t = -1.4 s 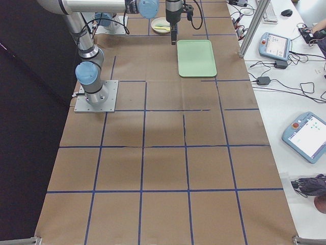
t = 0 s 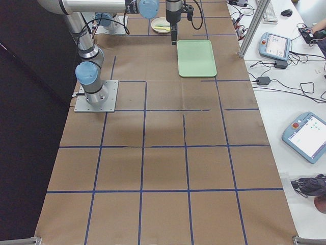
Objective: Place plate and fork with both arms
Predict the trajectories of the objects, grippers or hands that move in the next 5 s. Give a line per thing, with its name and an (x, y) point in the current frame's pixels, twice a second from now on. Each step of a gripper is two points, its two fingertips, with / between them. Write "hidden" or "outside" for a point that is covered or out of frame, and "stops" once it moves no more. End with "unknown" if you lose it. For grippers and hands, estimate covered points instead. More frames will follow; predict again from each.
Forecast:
white round plate: (161, 25) (161, 25) (161, 25) (161, 25) (161, 25) (161, 25) (161, 25) (161, 25) (162, 25) (163, 24) (170, 27)
yellow plastic fork: (162, 28) (162, 28) (162, 28) (162, 28) (162, 28) (162, 28) (162, 28) (162, 28) (163, 27) (164, 26) (171, 30)
pale green spoon: (162, 25) (162, 25) (162, 25) (162, 25) (162, 25) (162, 25) (162, 25) (162, 25) (163, 25) (164, 24) (171, 27)
robot's left gripper: outside outside outside (167, 4)/(167, 7) (166, 12)/(166, 14) (164, 17)/(163, 18) (162, 18)/(162, 19) (162, 19)/(162, 20) (162, 20)/(162, 20) (163, 19)/(163, 19) (166, 20)/(166, 20)

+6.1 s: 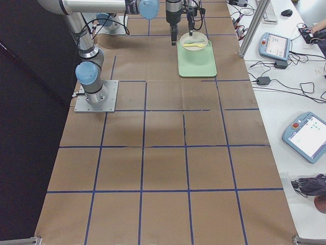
white round plate: (194, 41) (196, 49) (198, 53) stops
yellow plastic fork: (194, 45) (197, 53) (198, 57) stops
pale green spoon: (194, 41) (197, 49) (198, 53) stops
robot's left gripper: (190, 36)/(190, 36) (194, 44)/(194, 44) (194, 47)/(195, 47) (194, 46)/(196, 47) (190, 27)/(192, 30) (178, 3)/(178, 8) outside outside outside outside outside
robot's right gripper: (173, 35)/(174, 45) (173, 35)/(174, 45) (173, 35)/(174, 45) (173, 35)/(174, 45) (173, 35)/(174, 45) (175, 35)/(175, 45) (178, 34)/(179, 44) (187, 30)/(188, 40) (194, 31)/(194, 40) (195, 40)/(196, 47) (198, 49)/(198, 55)

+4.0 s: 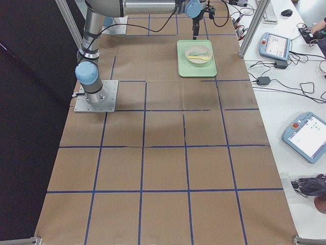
robot's right gripper: (194, 31)/(194, 40) (195, 40)/(196, 47) (198, 49)/(198, 55) (198, 53)/(198, 58) (198, 55)/(198, 59) (198, 56)/(198, 60) (198, 57)/(198, 60) (198, 58)/(198, 59) (199, 54)/(199, 56) (198, 53)/(198, 55) (199, 62)/(199, 63)

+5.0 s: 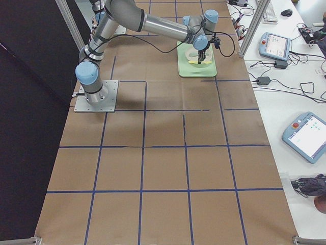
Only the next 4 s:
yellow plastic fork: (200, 62) (199, 67) (199, 71) stops
robot's right gripper: (199, 62)/(199, 63) (196, 69)/(196, 71) (197, 71)/(198, 72) (198, 69)/(198, 73) (199, 63)/(200, 71) (197, 51)/(198, 60) (186, 38)/(188, 48) (177, 33)/(177, 43) (173, 33)/(173, 43)

